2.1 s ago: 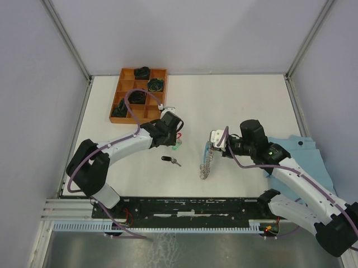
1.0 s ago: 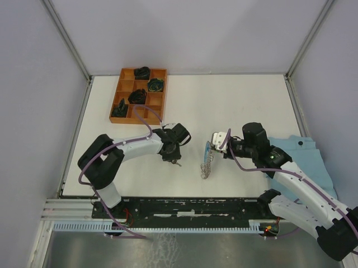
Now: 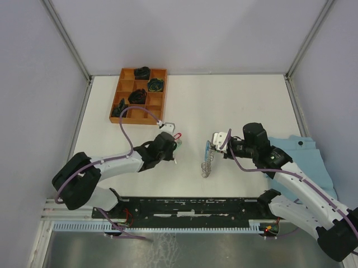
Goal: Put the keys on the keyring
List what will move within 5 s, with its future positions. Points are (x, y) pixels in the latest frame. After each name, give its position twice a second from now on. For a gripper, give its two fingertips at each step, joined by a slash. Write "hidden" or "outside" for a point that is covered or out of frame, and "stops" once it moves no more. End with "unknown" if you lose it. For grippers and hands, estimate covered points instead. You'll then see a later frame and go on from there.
key with black tag: (173, 157) (177, 158) (180, 158) (181, 158) (180, 159) (180, 159) (180, 159) (180, 159) (178, 156) (178, 149) (183, 146)
robot's left gripper: (172, 151)/(172, 151) (181, 155)/(181, 155) (178, 156)/(180, 157) (180, 146)/(186, 149) (177, 155)/(180, 156) (179, 155)/(182, 157) (180, 158)/(181, 158) (181, 158)/(181, 158) (177, 153)/(177, 153) (177, 145)/(177, 145) (187, 145)/(187, 145)

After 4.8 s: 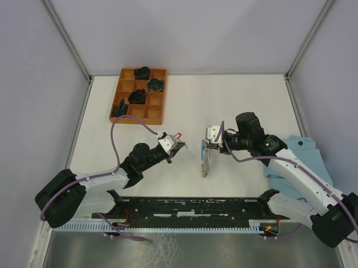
key with black tag: (182, 145) (186, 149) (188, 152) (189, 152) stops
robot's left gripper: (185, 144)/(185, 144) (189, 148)/(189, 148) (192, 152)/(192, 152) (192, 152)/(192, 152) (194, 151)/(194, 151) stops
robot's right gripper: (207, 146)/(207, 146) (205, 145)/(205, 145) (200, 147)/(200, 147) stops

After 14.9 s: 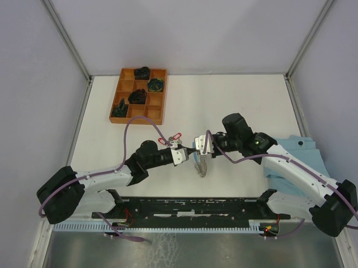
large keyring with blue handle: (200, 160) (200, 160) (199, 160) (199, 162) (199, 165) (199, 167) (198, 166) (197, 165) (196, 163) (195, 160) (195, 157)
robot's left gripper: (197, 150)/(197, 150) (197, 150)/(197, 150) (198, 150)/(198, 150) (197, 151)/(197, 151) (197, 154)/(197, 154) (197, 156)/(197, 156) (196, 157)/(196, 157) (194, 154)/(194, 154) (193, 154)/(193, 154) (193, 154)/(193, 154) (189, 150)/(190, 155)
robot's right gripper: (201, 148)/(201, 148) (201, 148)/(201, 148) (200, 149)/(200, 149) (199, 149)/(199, 149) (199, 152)/(199, 152) (198, 153)/(198, 153) (198, 154)/(198, 154) (197, 152)/(197, 152) (197, 152)/(197, 152) (194, 148)/(194, 148) (192, 146)/(192, 146)

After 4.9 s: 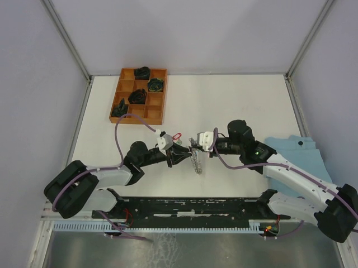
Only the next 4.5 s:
large keyring with blue handle: (195, 157) (195, 156) (194, 157) (193, 158) (194, 159) (196, 161) (195, 161) (196, 162) stops
robot's left gripper: (191, 150)/(192, 153) (184, 147)/(186, 154) (188, 145)/(189, 147) (191, 146)/(191, 147) (190, 147)/(190, 150) (190, 150)/(191, 153) (192, 150)/(192, 154) (193, 154)/(193, 154) stops
robot's right gripper: (192, 146)/(192, 146) (193, 146)/(193, 146) (193, 146)/(193, 146) (192, 147)/(192, 147) (194, 148)/(194, 148) (194, 150)/(194, 150) (194, 151)/(194, 151) stops

